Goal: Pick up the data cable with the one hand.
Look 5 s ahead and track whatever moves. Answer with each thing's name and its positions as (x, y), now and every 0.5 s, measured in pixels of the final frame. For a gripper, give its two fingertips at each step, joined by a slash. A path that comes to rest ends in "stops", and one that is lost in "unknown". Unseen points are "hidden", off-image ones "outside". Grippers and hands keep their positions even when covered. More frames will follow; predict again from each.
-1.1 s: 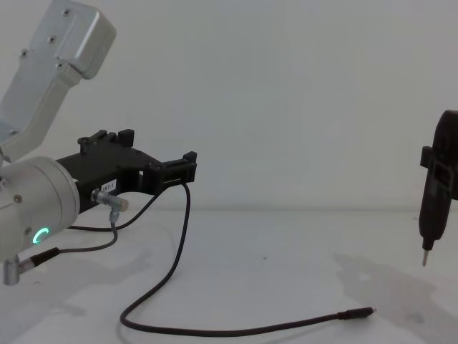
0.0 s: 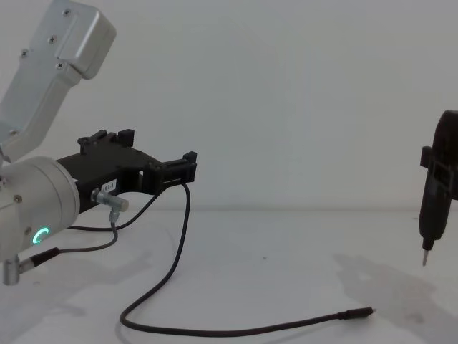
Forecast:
left gripper: (129, 135)/(192, 157) (129, 135)/(192, 157) (137, 134)/(200, 157) (162, 133)/(220, 163) (199, 131)/(250, 175) (219, 152)/(256, 209) (235, 180)/(257, 248) (242, 210)/(254, 286) (235, 244)/(244, 323) (234, 266)/(245, 341) (238, 280)/(245, 343)

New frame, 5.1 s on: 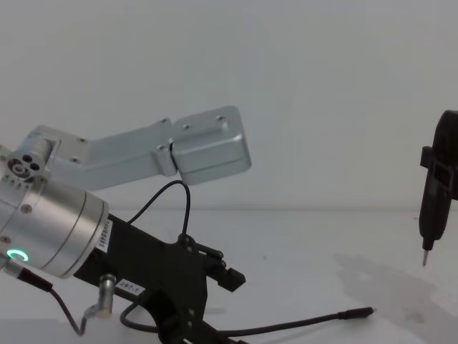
black data cable: (175, 268) (174, 267) (172, 263) (177, 257) (187, 241) (194, 223) (196, 217) stops
black voltage tester pen: (439, 182) (439, 182) (439, 180) (440, 156) (440, 116) (438, 99) (437, 103) (437, 102) (436, 100) (434, 99) (432, 101)
left gripper: (238, 282)/(245, 343) (243, 300)/(250, 338) (244, 309)/(246, 320) (250, 294)/(252, 302) (263, 257)/(266, 265) (273, 220)/(276, 230) (275, 209)/(278, 219) (276, 206)/(278, 215) stops
right gripper: (425, 157)/(436, 161) (425, 157)/(436, 161) (425, 155)/(436, 159) (428, 129)/(439, 135) (431, 86)/(442, 91) (430, 64)/(441, 69) (429, 68)/(440, 73) (429, 68)/(441, 72) (428, 67)/(440, 71) (426, 67)/(437, 71) (423, 68)/(435, 72)

